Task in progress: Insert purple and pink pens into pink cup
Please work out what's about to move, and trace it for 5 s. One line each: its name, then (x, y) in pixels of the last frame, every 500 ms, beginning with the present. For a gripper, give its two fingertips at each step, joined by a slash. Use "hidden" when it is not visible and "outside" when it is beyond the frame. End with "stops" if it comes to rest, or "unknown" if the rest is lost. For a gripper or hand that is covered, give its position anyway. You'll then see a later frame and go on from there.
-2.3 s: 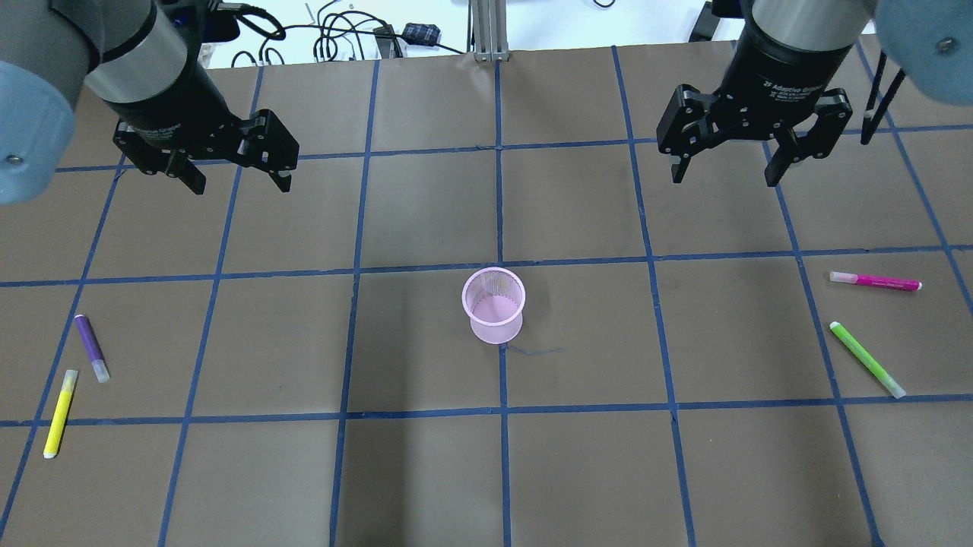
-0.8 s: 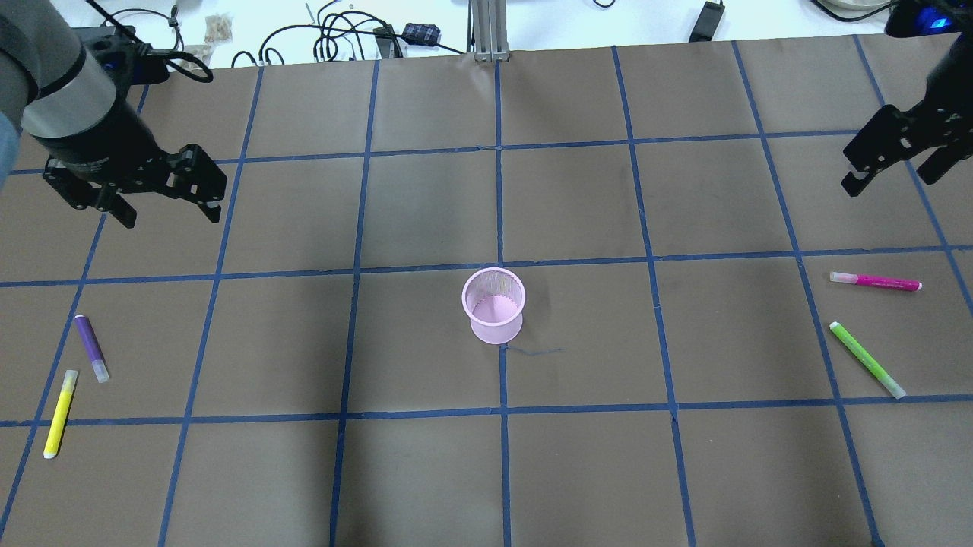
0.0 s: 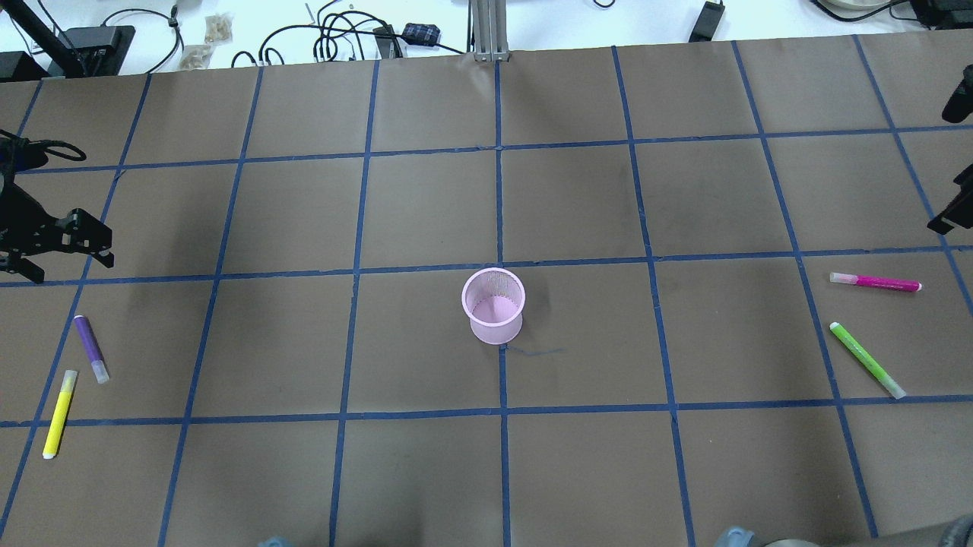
purple pen: (91, 348) (91, 348) (91, 348) (91, 348) (91, 348) (91, 348) (83, 350) (67, 329) (53, 296) (57, 258) (63, 222)
pink pen: (876, 281) (876, 281) (876, 281) (876, 281) (876, 281) (876, 281) (887, 279) (889, 246) (809, 188) (709, 202) (616, 214)
robot's left gripper: (47, 278)/(111, 263) (38, 293)/(96, 280) (48, 315)/(100, 298) (67, 324)/(108, 311) (74, 328)/(113, 315) (78, 330)/(114, 319) (91, 325)/(100, 323) (70, 302)/(81, 300) (55, 268)/(66, 266) (51, 214)/(63, 212) (59, 180)/(73, 177)
robot's right gripper: (937, 226)/(963, 184) (948, 247)/(951, 200) (935, 275)/(932, 225) (924, 302)/(920, 253) (919, 308)/(915, 261) (913, 304)/(911, 275) (931, 299)/(929, 286) (939, 258)/(937, 244) (859, 198)/(857, 183) (731, 192)/(730, 176) (664, 219)/(663, 202)

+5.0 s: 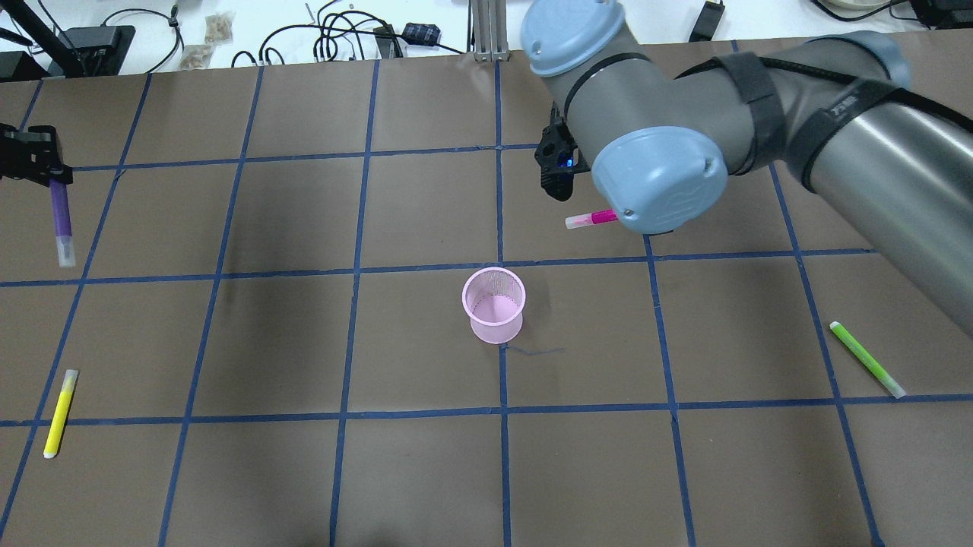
purple pen: (61, 222) (96, 224) (137, 217) (137, 217) (138, 217) (138, 217) (176, 215) (275, 221) (390, 245) (439, 263) hidden
pink pen: (616, 214) hidden (526, 270) (522, 280) (518, 290) (509, 299) (502, 302) (502, 302) (502, 302) (502, 302) hidden
robot's left gripper: (57, 181)/(71, 178) (97, 178)/(111, 177) (138, 171)/(151, 170) (140, 170)/(153, 170) (140, 170)/(153, 170) (139, 170)/(153, 170) (154, 169)/(168, 169) (278, 170)/(291, 168) (385, 206)/(398, 202) (422, 217)/(435, 212) (448, 223)/(460, 217)
robot's right gripper: (669, 216)/(668, 200) (610, 240)/(610, 224) (573, 268)/(574, 252) (565, 288)/(566, 271) (561, 293)/(562, 277) (556, 304)/(558, 267) (573, 277)/(583, 219) (668, 217)/(715, 167) (658, 185)/(729, 167) (670, 161)/(746, 151) (709, 156)/(790, 149)

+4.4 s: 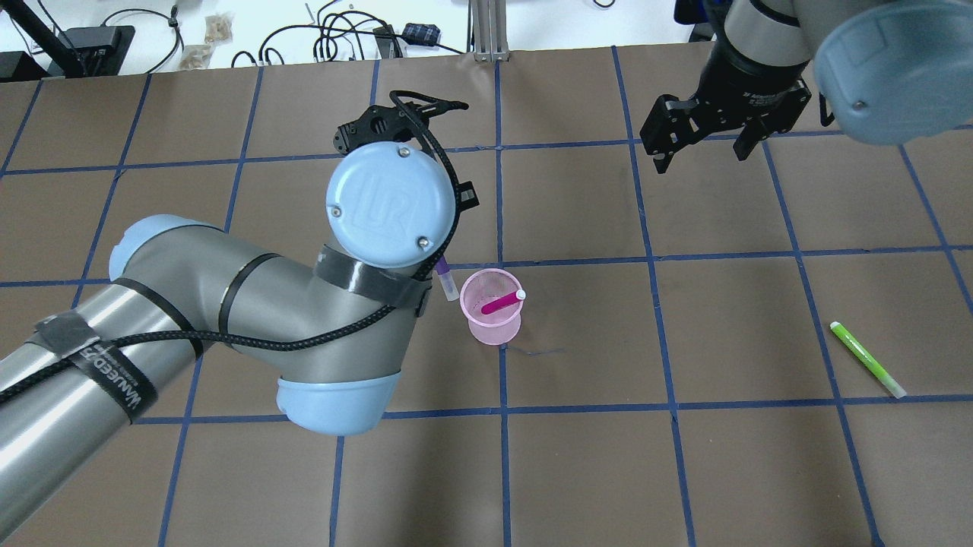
purple pen: (439, 263) hidden hidden hidden hidden hidden hidden hidden (483, 295) stops
robot's left gripper: (418, 218)/(430, 213) (446, 222)/(457, 217) (455, 218)/(466, 212) (457, 225)/(468, 220) (459, 233)/(470, 228) (464, 243)/(475, 238) (455, 252)/(484, 241) (441, 225)/(501, 200) (395, 196)/(465, 181) (284, 193)/(362, 191) (215, 183)/(295, 179)
robot's right gripper: (663, 165)/(737, 154) (706, 154)/(785, 146) (715, 170)/(799, 166) (704, 178)/(791, 184) (687, 197)/(773, 203) stops

